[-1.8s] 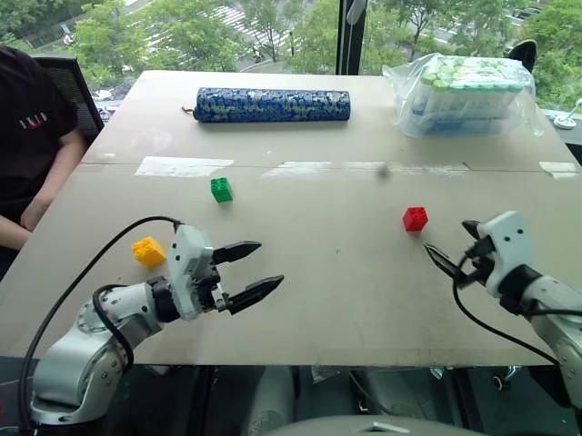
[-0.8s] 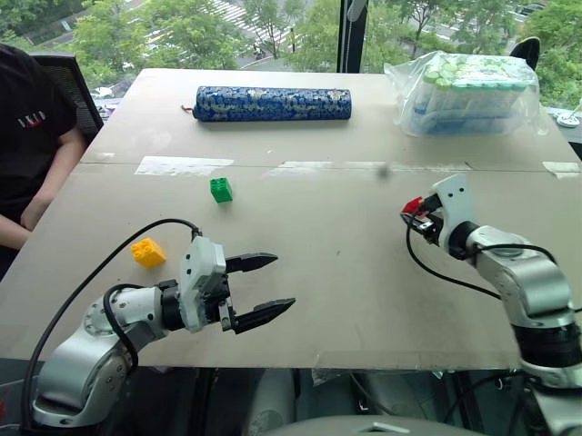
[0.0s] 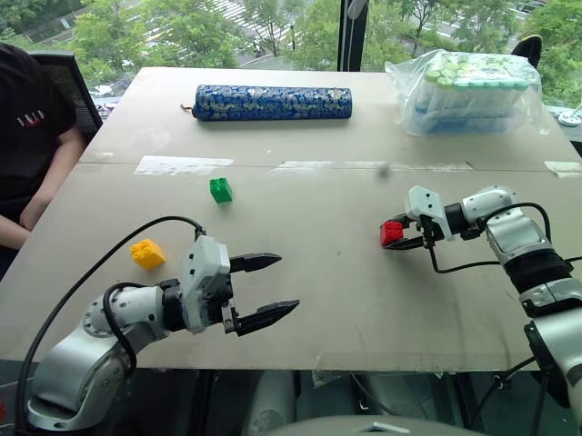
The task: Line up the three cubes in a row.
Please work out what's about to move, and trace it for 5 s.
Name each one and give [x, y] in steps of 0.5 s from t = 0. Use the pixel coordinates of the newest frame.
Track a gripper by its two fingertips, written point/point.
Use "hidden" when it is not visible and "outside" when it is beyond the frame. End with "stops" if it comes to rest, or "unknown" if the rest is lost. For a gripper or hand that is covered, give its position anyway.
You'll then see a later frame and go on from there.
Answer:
green cube: [221, 190] [221, 190] [221, 190] [221, 190] [221, 190] [221, 190] [227, 188] [228, 187] [231, 187] [257, 187] [308, 216]
left gripper: [282, 258]/[299, 302] [282, 265]/[299, 313] [278, 264]/[295, 315] [275, 264]/[292, 313] [272, 264]/[290, 312] [268, 259]/[286, 303] [219, 215]/[253, 228] [211, 185]/[249, 188] [219, 178]/[250, 180] [250, 181]/[274, 186] [309, 208]/[322, 223]
right gripper: [384, 223]/[382, 247] [380, 223]/[380, 245] [377, 223]/[379, 245] [372, 217]/[378, 246] [366, 210]/[376, 247] [371, 214]/[378, 251] [378, 195]/[372, 239] [395, 190]/[373, 231] [406, 194]/[376, 233] [417, 204]/[388, 242] [435, 223]/[410, 265]

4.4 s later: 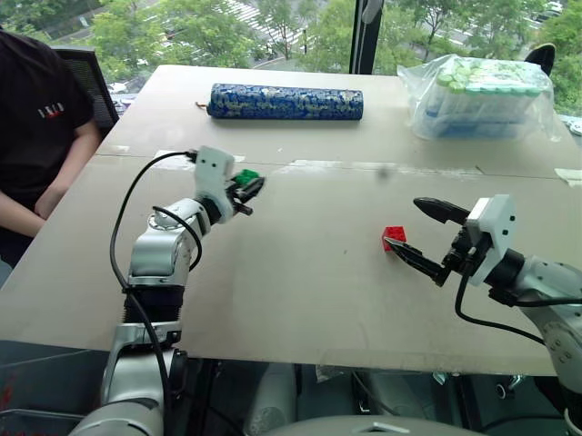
green cube: [246, 181] [297, 210] [339, 234] [339, 235] [339, 238] [340, 242] [341, 246] [342, 244] stops
left gripper: [238, 176]/[265, 178] [297, 202]/[312, 216] [344, 224]/[351, 246] [345, 226]/[351, 248] [344, 228]/[351, 250] [348, 226]/[353, 253] [351, 221]/[354, 256] [350, 222]/[351, 256] [349, 219]/[351, 254] [329, 210]/[333, 247] [191, 215]/[224, 223]
right gripper: [413, 201]/[384, 237] [431, 219]/[405, 260] [446, 233]/[423, 278] [449, 232]/[425, 277] [452, 232]/[427, 276] [453, 232]/[428, 277] [453, 233]/[428, 278] [449, 233]/[424, 278] [450, 233]/[424, 277] [444, 228]/[419, 273] [399, 228]/[382, 280]

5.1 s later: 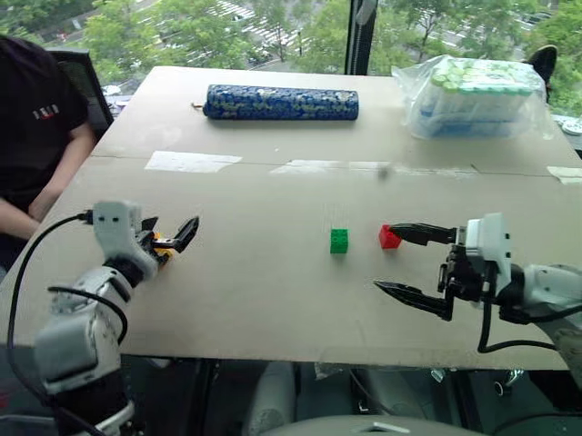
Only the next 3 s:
yellow cube: [156, 248] [164, 245] [200, 237] [245, 227] [276, 234] [289, 236] [287, 237]
left gripper: [158, 217]/[198, 217] [142, 231]/[183, 228] [187, 226]/[213, 230] [238, 217]/[253, 230] [275, 222]/[281, 239] [290, 223]/[292, 243] [291, 219]/[290, 248]
right gripper: [388, 228]/[374, 282] [383, 228]/[375, 280] [393, 232]/[382, 282] [409, 238]/[392, 285] [417, 237]/[396, 284] [425, 237]/[401, 284] [432, 241]/[406, 287]

